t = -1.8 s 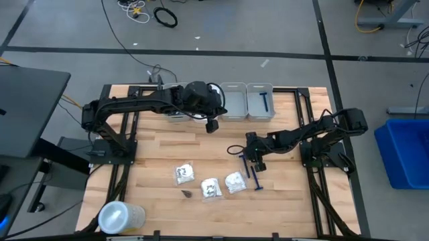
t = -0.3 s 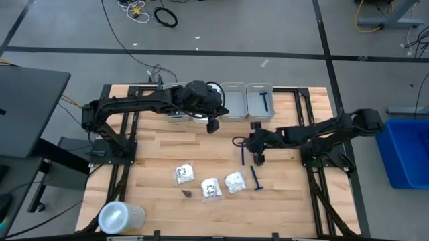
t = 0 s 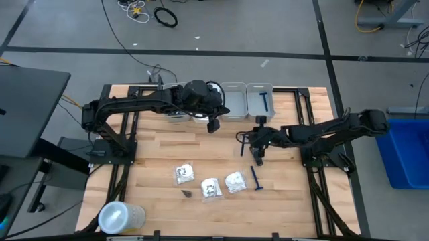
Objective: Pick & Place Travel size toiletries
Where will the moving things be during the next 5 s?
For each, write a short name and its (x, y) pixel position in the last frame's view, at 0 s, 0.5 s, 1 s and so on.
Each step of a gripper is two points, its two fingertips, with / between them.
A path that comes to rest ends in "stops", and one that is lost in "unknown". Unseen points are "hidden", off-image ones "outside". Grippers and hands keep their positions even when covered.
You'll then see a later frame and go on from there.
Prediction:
blue razor: (243, 145) (247, 126) (252, 108) (258, 94) (262, 94) (260, 103) (259, 107) stops
robot's right gripper: (246, 136)/(246, 132) (251, 119)/(252, 116) (257, 103)/(259, 100) (262, 92)/(264, 89) (267, 92)/(269, 89) (265, 95)/(269, 87) (260, 99)/(265, 90) (247, 115)/(249, 107) (242, 136)/(241, 128) (242, 148)/(240, 138) (252, 151)/(250, 141)

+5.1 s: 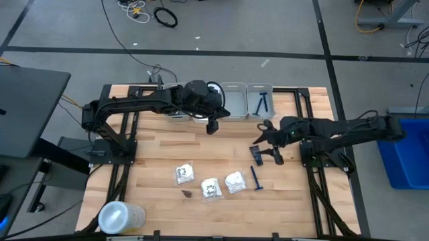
dark blue tube: (256, 155) (256, 155) (256, 155) (256, 155) (256, 155) (256, 155) (256, 155) (256, 155) (252, 151) (248, 142) (246, 127)
robot's right gripper: (255, 153)/(253, 144) (264, 161)/(259, 150) (265, 164)/(257, 153) (266, 162)/(257, 157) (265, 163)/(256, 159) (263, 164)/(254, 162) (262, 162)/(255, 161) (261, 162)/(255, 161) (255, 158)/(249, 156) (246, 149)/(242, 146) (242, 133)/(239, 129)

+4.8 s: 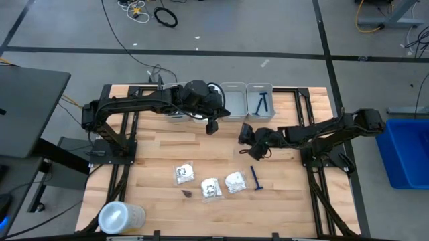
dark blue tube: (244, 135) (250, 115) (257, 100) (258, 96) (249, 98) (240, 101) (237, 103) (234, 105) (231, 107) stops
robot's right gripper: (243, 141)/(239, 138) (244, 119)/(243, 114) (254, 105)/(253, 100) (258, 102)/(257, 97) (243, 103)/(243, 98) (236, 107)/(236, 101) (234, 109)/(233, 103) (233, 111)/(233, 103) (233, 113)/(233, 101) (230, 110)/(232, 99) (232, 110)/(236, 100)

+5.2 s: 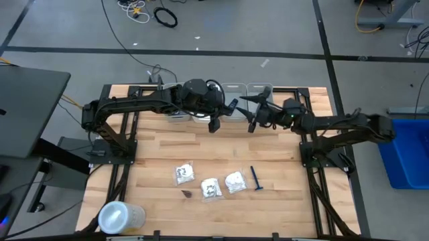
robot's right gripper: (236, 107)/(239, 97) (236, 132)/(235, 123) (242, 149)/(238, 140) (253, 162)/(247, 156) (257, 168)/(250, 162) (259, 176)/(251, 173) (258, 175)/(250, 174) (258, 178)/(252, 178) stops

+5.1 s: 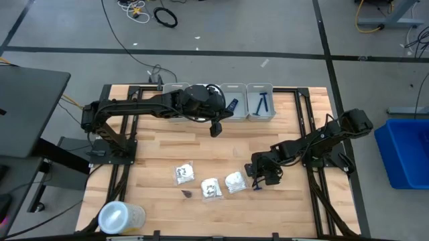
blue razor: (255, 179) (254, 178) (253, 175) (253, 171) (248, 165) (245, 152) (245, 139) (245, 133) (243, 130) (252, 107) (263, 90)
robot's right gripper: (256, 178)/(254, 178) (253, 176)/(251, 177) (253, 174)/(251, 174) (255, 171)/(253, 171) (250, 162)/(248, 161) (245, 151)/(244, 150) (247, 135)/(247, 134) (246, 135)/(246, 132) (245, 134)/(245, 132) (251, 109)/(252, 108) (262, 93)/(263, 92)

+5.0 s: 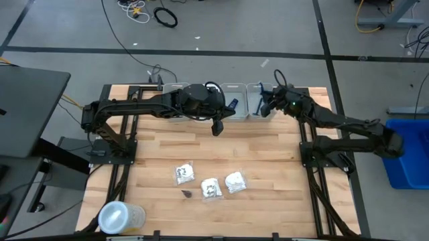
blue razor: (263, 90) (262, 91) (259, 95) (259, 97) (261, 101) (263, 105) stops
robot's left gripper: (235, 112)/(235, 113) (235, 112)/(235, 113) (235, 111)/(235, 112) (234, 110)/(235, 112) (234, 108)/(234, 109) (231, 108)/(232, 109) (227, 105)/(227, 106) stops
robot's right gripper: (262, 93)/(263, 92) (263, 93)/(264, 92) (260, 100)/(262, 99) (261, 100)/(263, 98) (261, 103)/(267, 98) (262, 100)/(268, 93) (252, 109)/(256, 100) (247, 130)/(246, 118) (239, 145)/(237, 132) (238, 156)/(234, 143) (237, 160)/(233, 147)

